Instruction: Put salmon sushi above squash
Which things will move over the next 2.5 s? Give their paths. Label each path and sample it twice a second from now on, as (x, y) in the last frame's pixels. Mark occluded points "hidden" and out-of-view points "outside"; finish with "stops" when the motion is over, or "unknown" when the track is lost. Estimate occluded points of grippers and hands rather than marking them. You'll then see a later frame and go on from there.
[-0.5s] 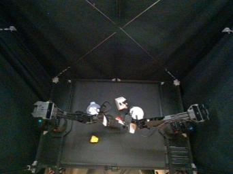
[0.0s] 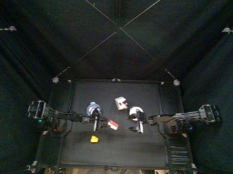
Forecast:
salmon sushi: (113, 125) (103, 125) (99, 126) (99, 128) (97, 128) (96, 128)
robot's left gripper: (106, 124) (97, 124) (96, 126) (95, 128) (93, 128) (93, 128)

